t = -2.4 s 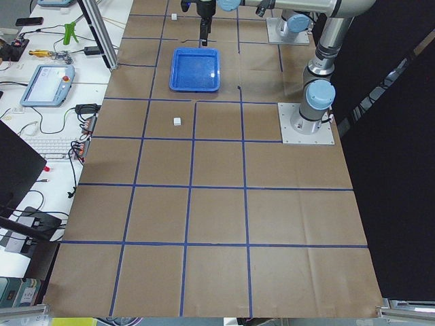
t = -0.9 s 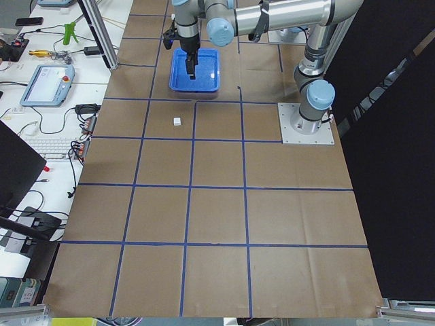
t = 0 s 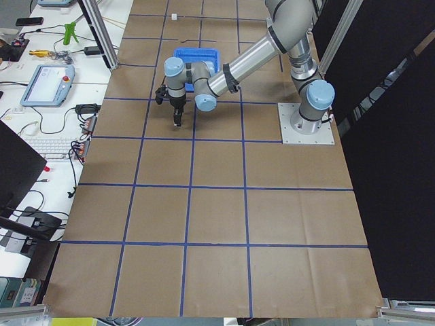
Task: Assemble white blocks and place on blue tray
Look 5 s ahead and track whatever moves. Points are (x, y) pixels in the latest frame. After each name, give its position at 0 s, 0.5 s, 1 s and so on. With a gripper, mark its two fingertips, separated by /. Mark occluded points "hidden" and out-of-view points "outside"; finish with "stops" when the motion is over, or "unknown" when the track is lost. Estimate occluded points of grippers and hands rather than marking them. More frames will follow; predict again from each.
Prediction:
small white block: (177, 122) (176, 122) (176, 122) (183, 103) (191, 83) (197, 72) (202, 69) stops
small white block: (174, 16) (174, 16) (174, 16) (174, 16) (174, 16) (174, 16) (175, 16) (174, 15) (172, 9) (175, 15) (180, 25)
robot's left gripper: (179, 124)/(181, 111) (178, 127)/(180, 115) (178, 125)/(179, 119) (177, 112)/(179, 107) (187, 83)/(191, 80) (195, 76)/(201, 75) (200, 71)/(206, 71) (199, 71)/(205, 72) (197, 71)/(207, 72) (192, 62)/(208, 63) (199, 44)/(217, 40)
robot's right gripper: outside outside outside outside (183, 12)/(170, 12) (183, 17)/(170, 17) (180, 19)/(173, 19) (178, 18)/(173, 18) (176, 12)/(171, 12) (180, 13)/(174, 13) (185, 23)/(180, 23)

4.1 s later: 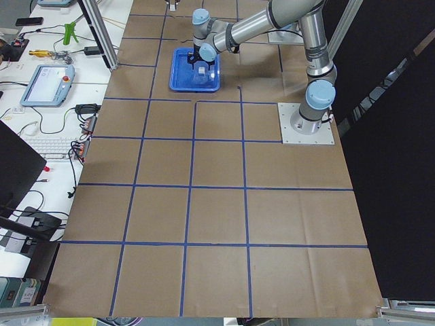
small white block: (172, 7) (176, 17) (180, 26) (185, 37) (191, 49) (196, 58) (200, 63) (202, 66) stops
robot's left gripper: (195, 70)/(208, 71) (193, 59)/(209, 59) (200, 42)/(217, 37) (198, 46)/(209, 35) (208, 47)/(212, 34) (213, 44)/(216, 30) (210, 47)/(212, 33) (210, 44)/(212, 30) (213, 47)/(215, 33) stops
robot's right gripper: (176, 11)/(171, 11) (181, 14)/(176, 14) (186, 26)/(180, 26) (188, 41)/(183, 40) (194, 55)/(188, 54) (202, 65)/(196, 64) (205, 69)/(200, 68) stops

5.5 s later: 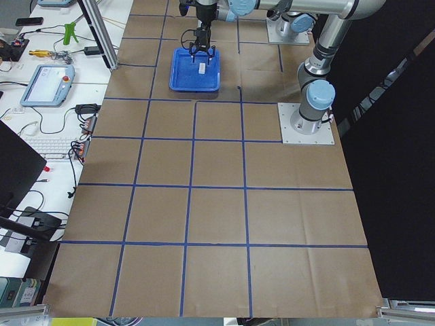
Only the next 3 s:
robot's left gripper: (204, 52)/(207, 39) (199, 61)/(200, 48) (197, 62)/(197, 49) (204, 56)/(204, 43) (209, 53)/(208, 40) (210, 51)/(210, 37) (212, 51)/(212, 38)
robot's right gripper: (207, 66)/(195, 64) (206, 55)/(191, 53) (207, 37)/(193, 35) (207, 17)/(196, 13) outside outside outside

